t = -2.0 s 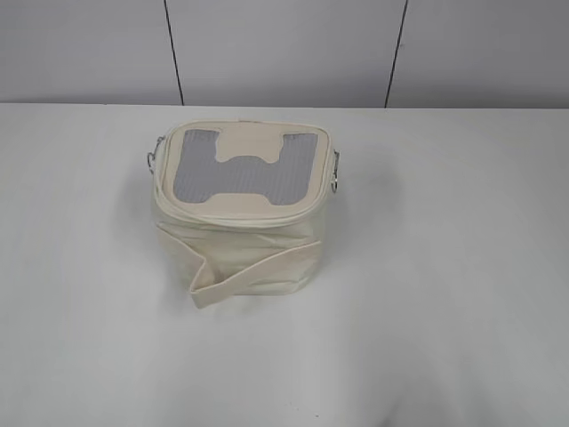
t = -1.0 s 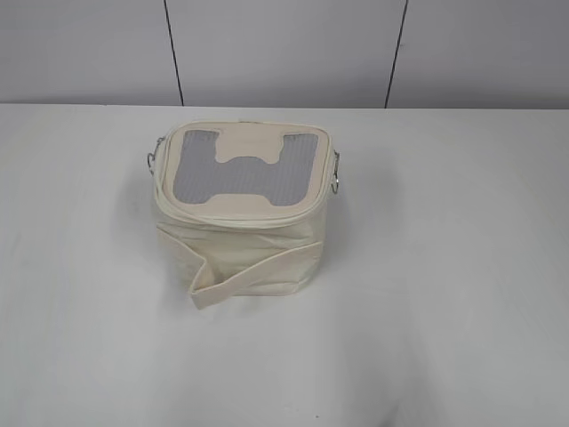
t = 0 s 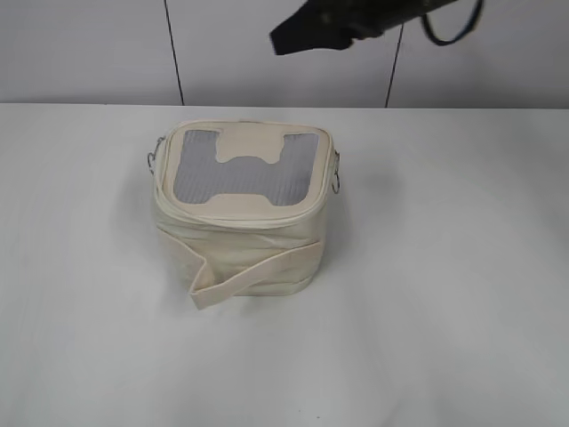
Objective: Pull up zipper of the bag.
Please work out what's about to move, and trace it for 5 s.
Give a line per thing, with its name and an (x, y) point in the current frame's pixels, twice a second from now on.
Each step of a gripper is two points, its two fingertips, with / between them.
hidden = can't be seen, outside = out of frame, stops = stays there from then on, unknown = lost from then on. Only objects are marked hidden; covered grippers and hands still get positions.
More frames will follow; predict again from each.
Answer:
metal zipper pull with ring: (154, 157) (152, 155) (150, 153) (148, 154) (149, 153) (149, 149) (149, 146) (146, 150) (136, 167) (176, 213) (196, 232)
robot's left gripper: outside outside outside outside (86, 141)/(112, 168) (135, 142)/(158, 169) (145, 137)/(164, 160) (155, 160)/(155, 160) (123, 171)/(123, 171) (134, 233)/(134, 233) (262, 239)/(262, 239)
robot's right gripper: (266, 49)/(281, 43) (196, 109)/(209, 101) (198, 136)/(204, 131) (199, 138)/(202, 136) (198, 138)/(201, 136) (198, 138)/(201, 136) (198, 138)/(201, 136) (198, 138)/(201, 136) (198, 138)/(201, 137) (198, 138)/(201, 137) (199, 145)/(202, 144)

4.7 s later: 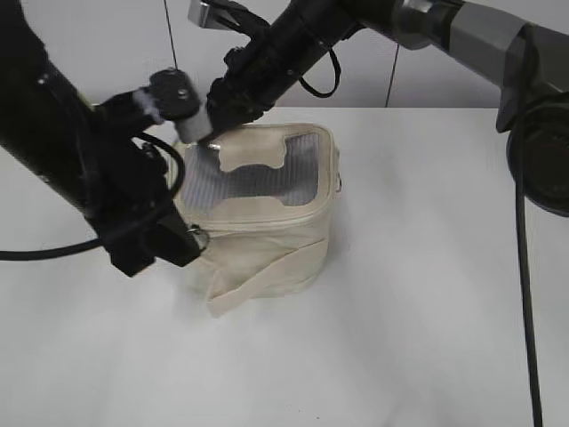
metal zipper pull with ring: (201, 237) (193, 228) (185, 219) (224, 220) (253, 234) (232, 247) stops
robot's left gripper: (188, 258)/(188, 258) (270, 242)/(270, 242) (162, 229)/(162, 229) (236, 233)/(236, 233) (243, 244)/(244, 246) (160, 155)/(178, 172) (171, 49)/(190, 60) (277, 81)/(284, 92) (297, 100)/(305, 112) (299, 122)/(306, 132) (301, 143)/(302, 145)
robot's right gripper: (198, 139)/(201, 138) (199, 145)/(202, 144) (203, 135)/(206, 135) (203, 135)/(206, 135) (206, 138)/(210, 138) (261, 107)/(279, 111) (347, 110)/(367, 112) (380, 195)/(402, 191) (369, 192)/(389, 189) stops

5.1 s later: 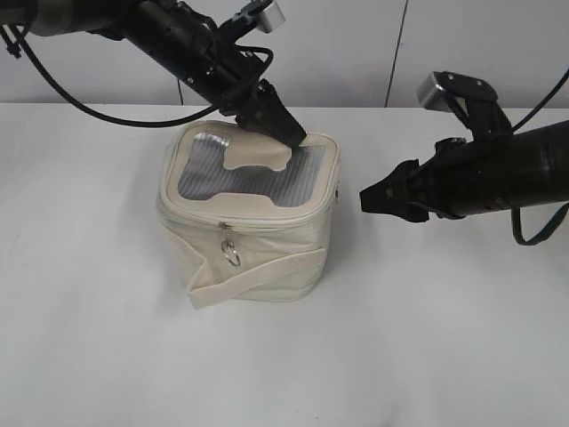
metal zipper pull with ring: (337, 182) (338, 183) (338, 182) (342, 184) (330, 197) (281, 218) (233, 238) (243, 244) stops
robot's left gripper: (301, 143)/(302, 145) (301, 142)/(302, 143) (300, 141)/(301, 142) (300, 140)/(301, 141) (300, 139)/(301, 140) (299, 138)/(301, 139) (302, 137)/(304, 137) (300, 129)/(310, 130) (253, 69)/(267, 70) outside outside
robot's right gripper: (364, 202)/(384, 200) (328, 213)/(347, 208) (324, 192)/(343, 188) (341, 191)/(342, 191) (351, 218)/(351, 218) (296, 279)/(296, 279) (208, 256)/(209, 255) (229, 288)/(255, 278) (406, 285)/(443, 267) (426, 247)/(448, 207) outside

